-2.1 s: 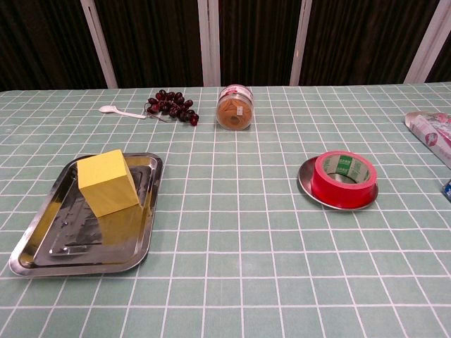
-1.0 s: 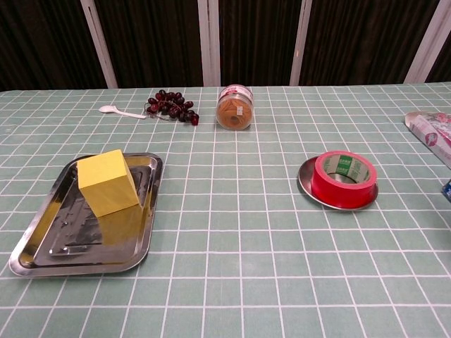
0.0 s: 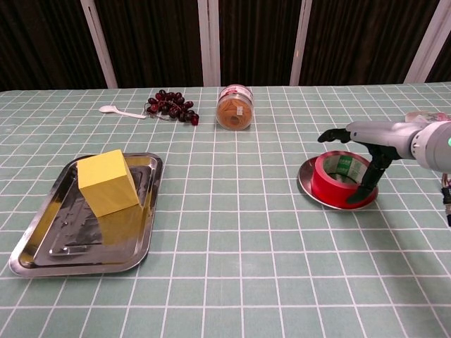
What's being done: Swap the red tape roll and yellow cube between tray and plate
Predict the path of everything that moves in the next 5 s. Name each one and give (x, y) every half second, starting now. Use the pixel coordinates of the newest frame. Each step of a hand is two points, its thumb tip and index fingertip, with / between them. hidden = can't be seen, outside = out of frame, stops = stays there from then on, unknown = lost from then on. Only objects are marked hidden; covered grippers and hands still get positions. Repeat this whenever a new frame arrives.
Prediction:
red tape roll: (344, 179) (337, 172) (315, 156) (265, 138) (249, 157) stops
yellow cube: (108, 182) (108, 182) (108, 182) (108, 182) (108, 182) (108, 182) (108, 182) (109, 182) (115, 182) (116, 180) (138, 165)
left robot hand: outside outside outside outside outside outside outside (73, 213)/(114, 153) (102, 213)/(139, 154) (121, 201)/(152, 147) (153, 176)/(172, 139)
right robot hand: (348, 201)/(319, 140) (342, 193)/(315, 139) (319, 175)/(297, 129) (265, 156)/(245, 109) (257, 168)/(235, 109) (283, 142)/(261, 77) outside outside outside outside outside

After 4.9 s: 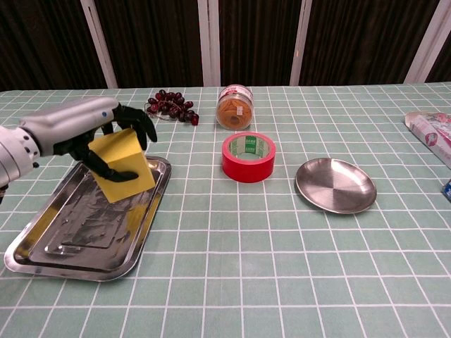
red tape roll: (249, 157) (249, 157) (249, 157) (249, 157) (249, 157) (251, 155) (254, 152) (254, 162) (256, 132) (143, 115) (105, 164)
yellow cube: (121, 165) (203, 165) (223, 208) stops
left robot hand: (137, 175)/(155, 139) (219, 178)/(240, 139) (226, 235)/(260, 184) (234, 177)/(264, 120) (242, 163)/(266, 114) (254, 182)/(272, 136) (261, 187)/(278, 138) (258, 186)/(277, 142) (260, 155)/(279, 108) (144, 139)/(170, 89) (98, 189)/(135, 129)

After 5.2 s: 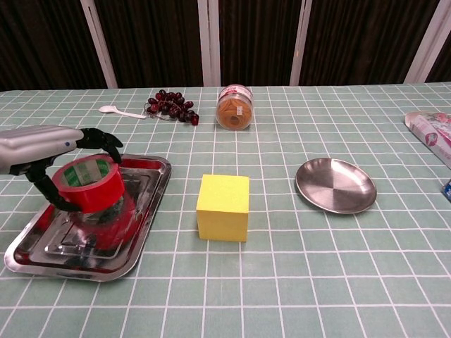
yellow cube: (223, 208) (223, 208) (223, 208) (223, 208) (223, 208) (224, 209) (245, 189) (306, 161) (348, 163) (349, 177) (349, 177)
left robot hand: (80, 209)/(121, 146) (52, 177)/(88, 102) outside outside outside outside outside outside outside outside outside
right robot hand: outside outside (426, 178)/(376, 91) (356, 203)/(308, 116) (256, 235)/(215, 150) (231, 229)/(206, 160) (247, 204)/(228, 154) (310, 173)/(290, 127) (355, 172)/(331, 123) (371, 176)/(345, 112) (424, 142)/(402, 66)

